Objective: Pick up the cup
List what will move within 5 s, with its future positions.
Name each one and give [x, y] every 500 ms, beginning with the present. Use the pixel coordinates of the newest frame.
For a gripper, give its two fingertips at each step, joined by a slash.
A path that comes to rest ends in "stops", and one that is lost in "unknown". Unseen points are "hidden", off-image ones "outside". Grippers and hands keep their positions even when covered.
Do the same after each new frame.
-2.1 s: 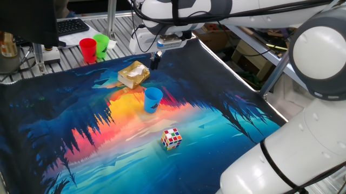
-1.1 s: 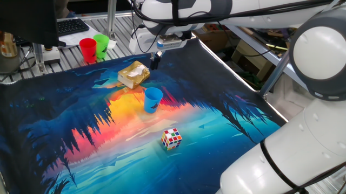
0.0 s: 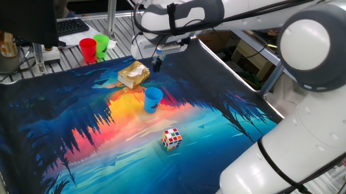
gripper: [156, 71]/[156, 71] [155, 75]/[155, 75] [155, 78]/[155, 78] [155, 78]/[155, 78] [155, 78]/[155, 78] [155, 78]/[155, 78] [155, 79]/[155, 79] [155, 79]/[155, 79] [155, 79]/[155, 79] [164, 78]/[147, 80] [165, 78]/[146, 81]

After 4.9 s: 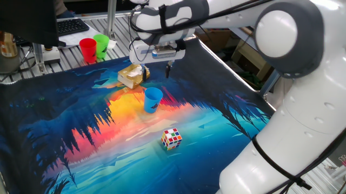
gripper: [165, 78]/[146, 81] [166, 79]/[147, 83] [165, 83]/[147, 88] [165, 86]/[147, 90] [164, 89]/[147, 93] [165, 91]/[147, 95] [164, 92]/[146, 97] [162, 94]/[145, 98] stops

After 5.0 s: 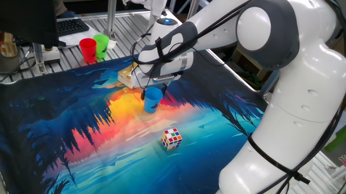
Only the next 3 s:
blue plastic cup: [152, 100] [152, 100] [152, 100] [152, 101] [150, 98] [147, 96] [146, 96]
gripper: [162, 95]/[144, 99] [162, 95]/[144, 99] [162, 95]/[144, 99] [158, 96]/[148, 98] [157, 95]/[147, 96] [154, 91]/[143, 93] [153, 91]/[142, 93]

